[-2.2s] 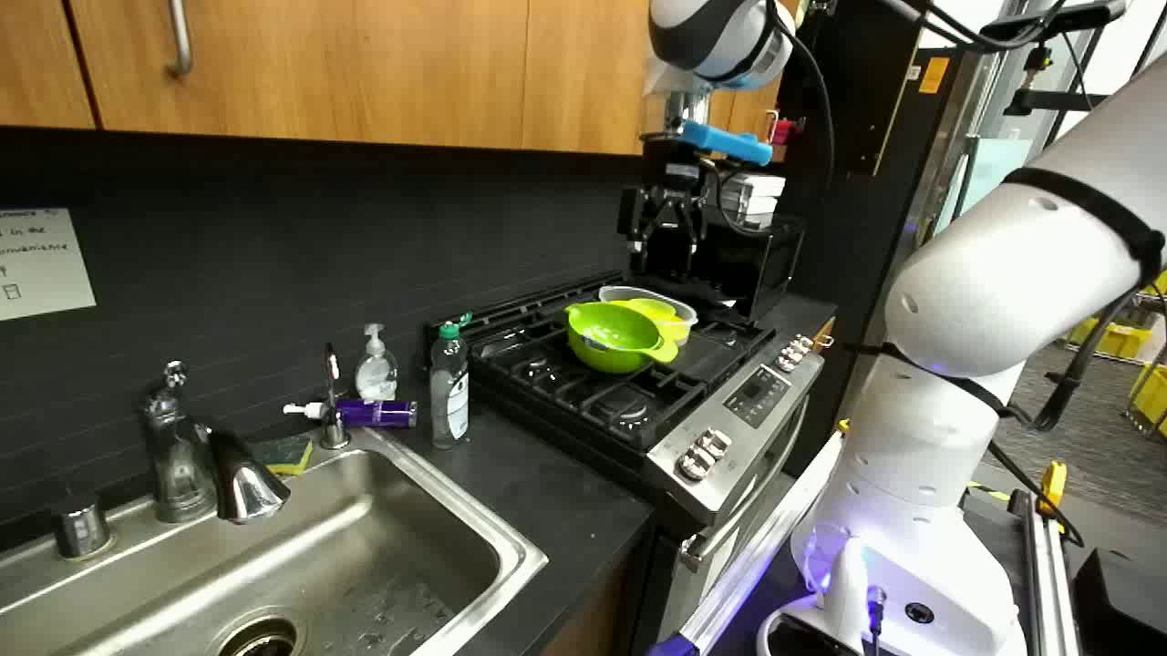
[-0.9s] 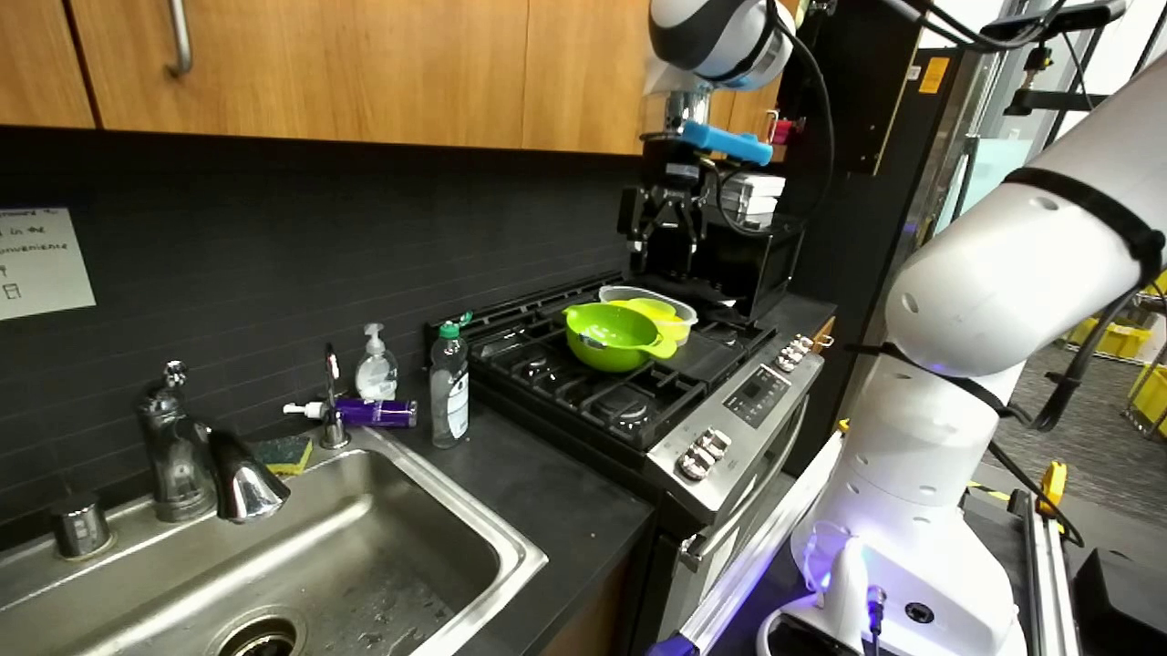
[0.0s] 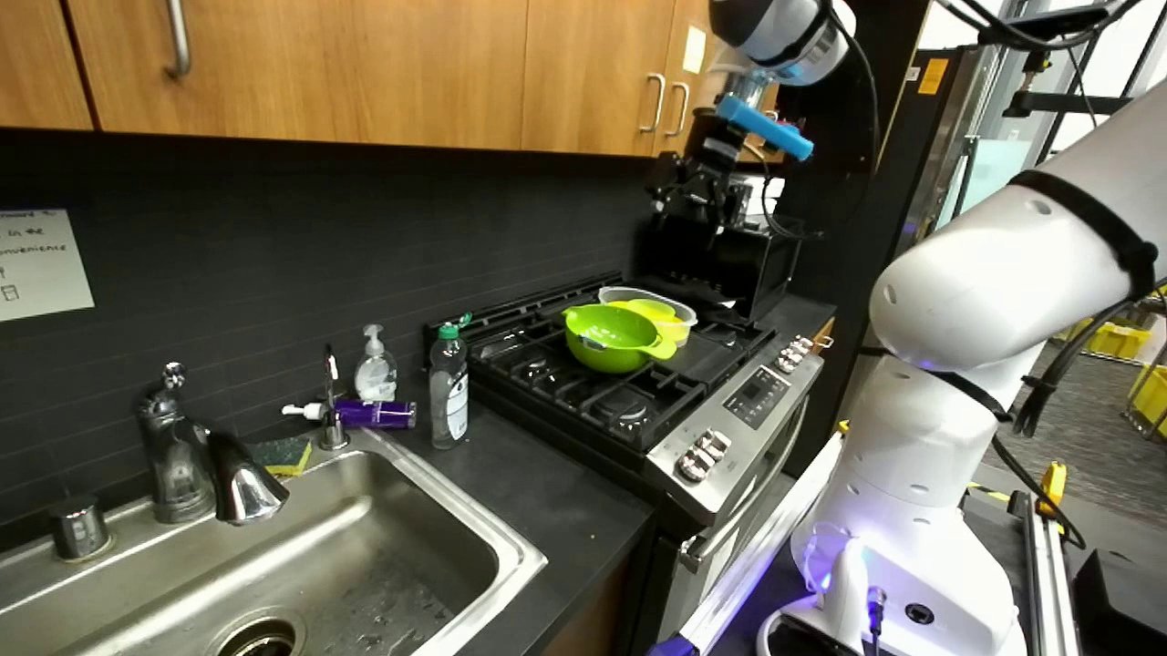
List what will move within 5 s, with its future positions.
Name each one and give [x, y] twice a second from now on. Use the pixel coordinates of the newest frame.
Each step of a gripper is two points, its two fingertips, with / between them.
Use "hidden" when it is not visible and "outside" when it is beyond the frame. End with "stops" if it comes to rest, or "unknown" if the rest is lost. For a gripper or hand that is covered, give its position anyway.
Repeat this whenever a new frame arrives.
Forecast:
gripper: [702, 249]/[657, 232] [680, 217]/[638, 186] [663, 220]/[625, 191] [666, 231]/[632, 200] [665, 228]/[632, 196] [681, 221]/[655, 187] [702, 244]/[677, 215] [704, 248]/[679, 221] [699, 252]/[673, 228] [691, 256]/[666, 235] [687, 271]/[665, 252]

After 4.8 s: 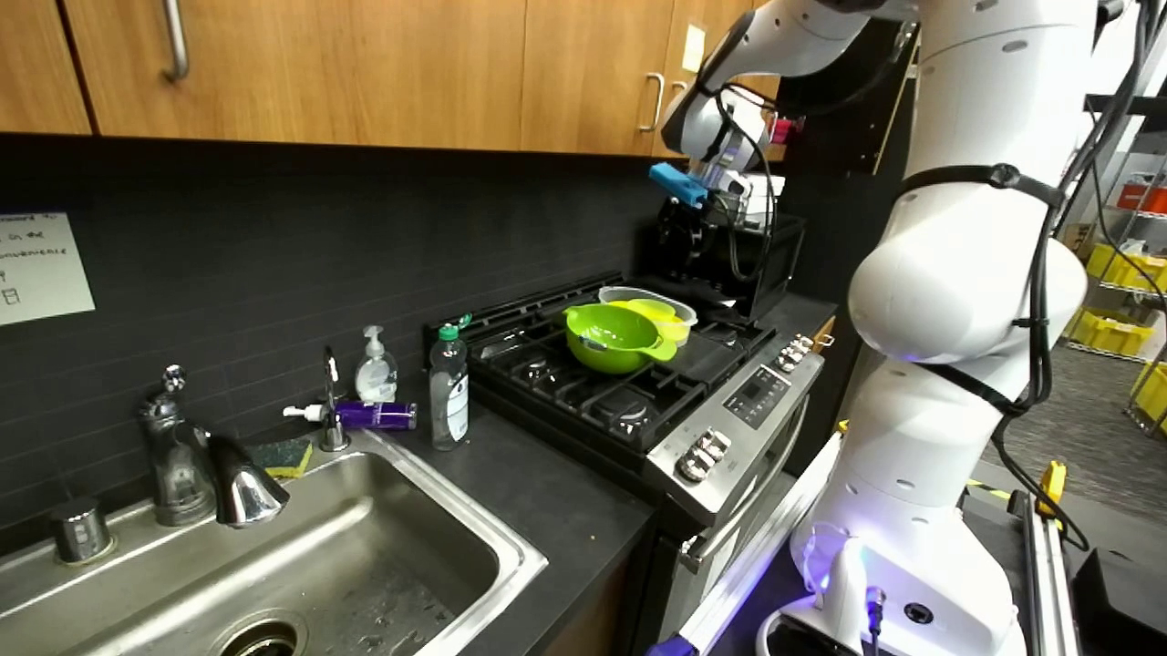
gripper: [686, 265]/[663, 246] [694, 280]/[674, 263] [684, 281]/[672, 264] [664, 274]/[661, 257] [685, 282]/[669, 263] [723, 270]/[690, 255] [727, 274]/[690, 262] [772, 302]/[729, 302] [805, 300]/[765, 309] [805, 287]/[766, 298] [782, 280]/[746, 293]

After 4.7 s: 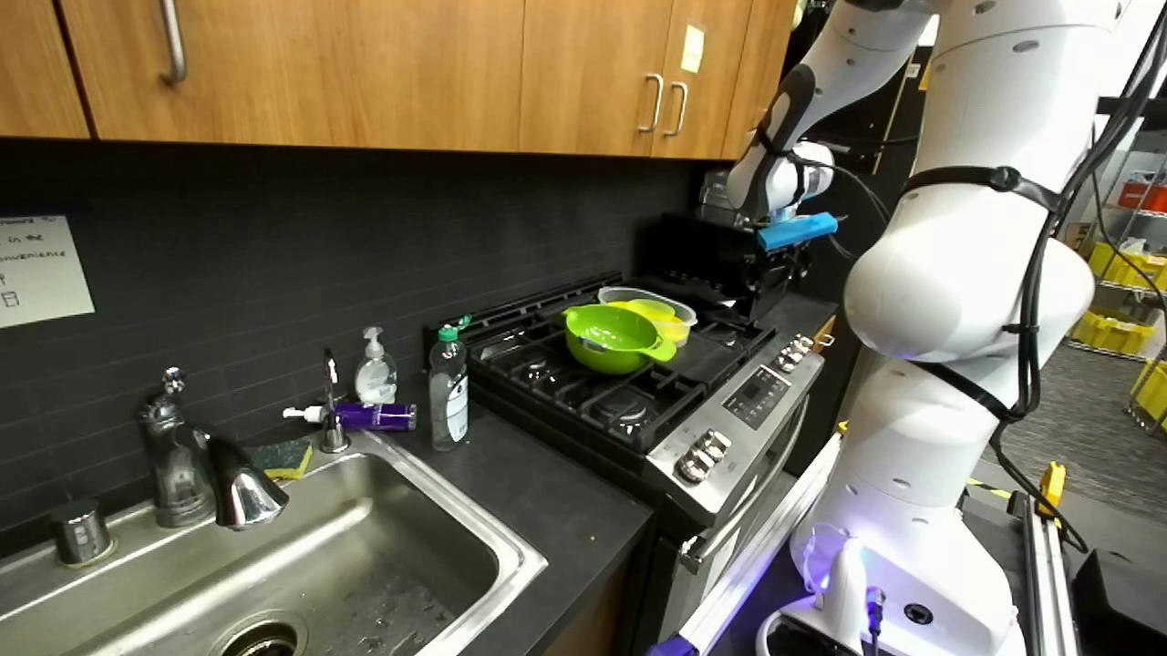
gripper: [798, 287]/[760, 298] [769, 272]/[735, 285] [746, 247]/[716, 263] [717, 241]/[693, 260] [692, 259]/[672, 279] [696, 262]/[677, 276] [730, 257]/[716, 268] [719, 246]/[708, 260] [708, 243]/[696, 258] [705, 246]/[691, 262] [692, 255]/[679, 271]

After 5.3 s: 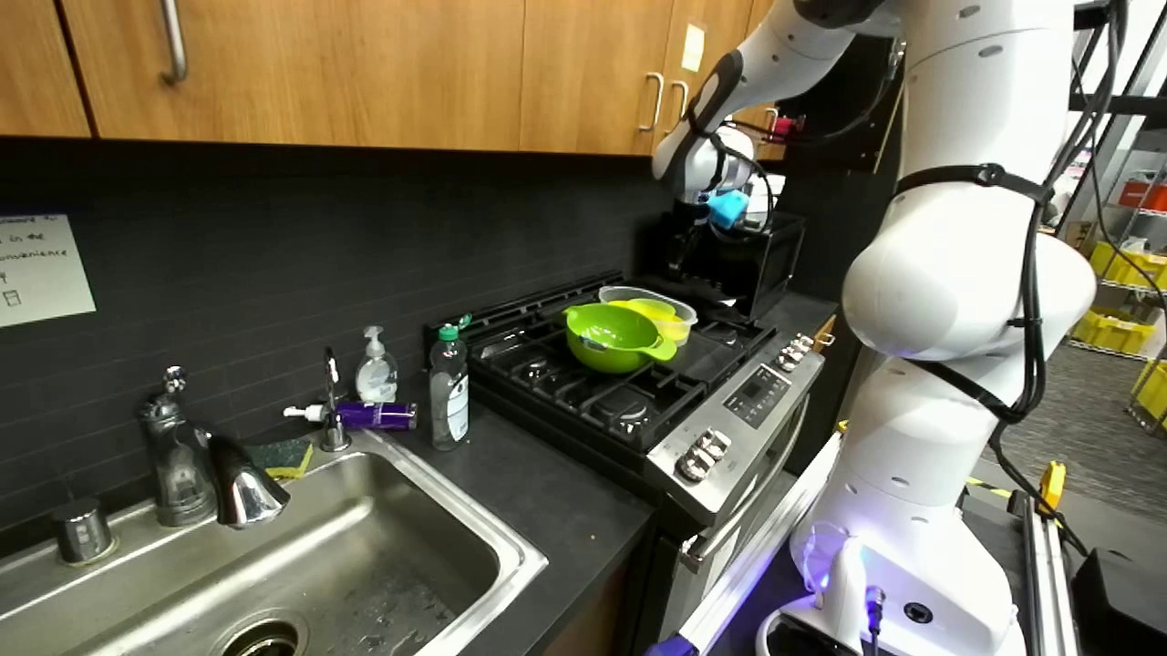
gripper: [688, 261]/[675, 277] [683, 276]/[671, 292] [682, 281]/[670, 297] [669, 293]/[658, 308] [692, 300]/[677, 314] [683, 292]/[668, 305] [669, 289]/[654, 303] [662, 297]/[646, 310] stops

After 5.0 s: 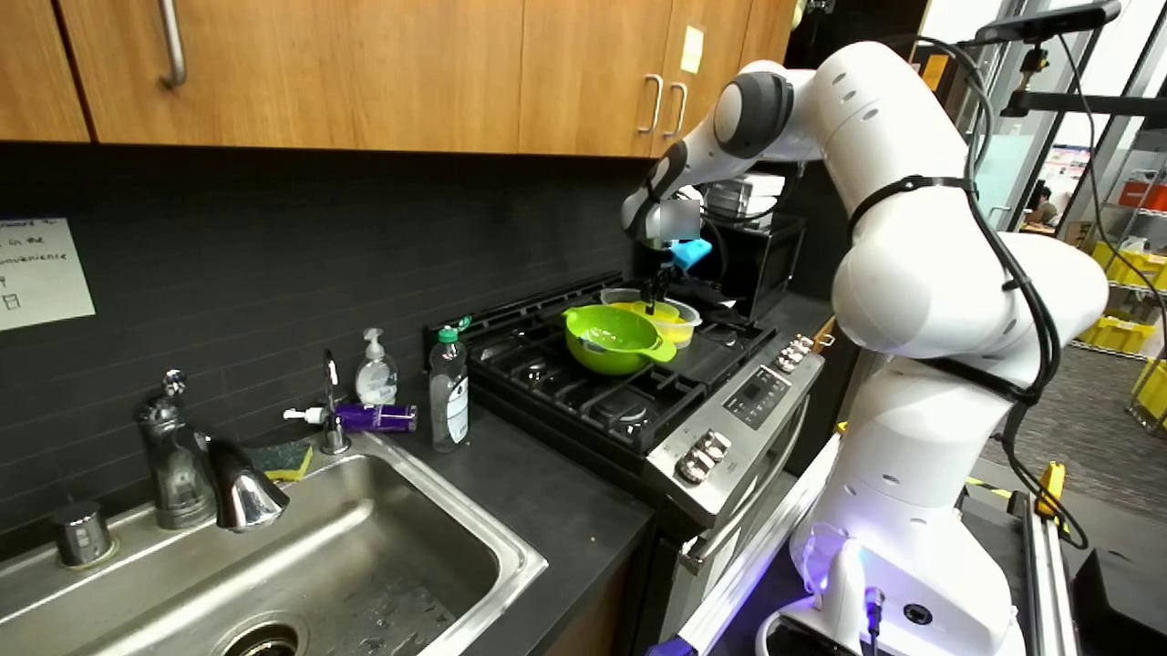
gripper: [661, 305]/[652, 313] [658, 306]/[656, 307] [658, 304]/[657, 305] [667, 304]/[666, 305] [678, 304]/[676, 305] [693, 300]/[691, 302] [698, 292]/[696, 293] [699, 288]/[687, 296] [699, 284]/[678, 298] [695, 280]/[682, 299] [688, 275]/[688, 297]

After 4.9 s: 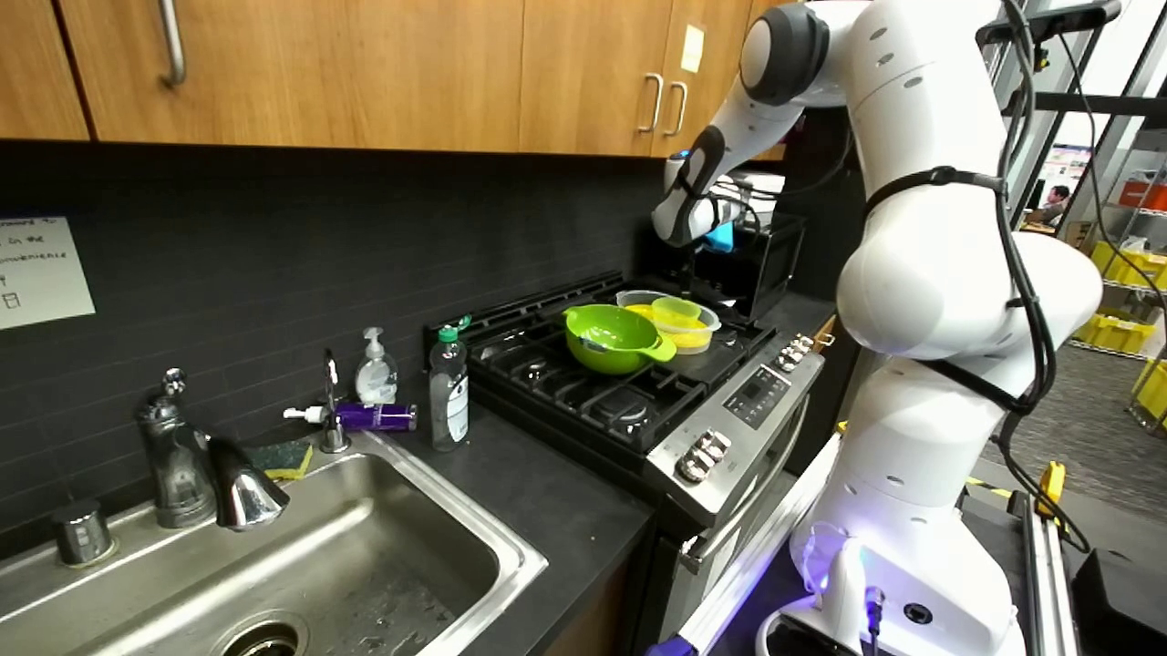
gripper: [689, 276]/[688, 298] [674, 268]/[684, 290] [655, 267]/[671, 288] [653, 280]/[669, 299] [655, 288]/[672, 307] [655, 293]/[672, 311] [659, 301]/[671, 313] [665, 305]/[667, 307] [666, 300]/[667, 301] [670, 302]/[671, 303] [673, 308]/[674, 308]

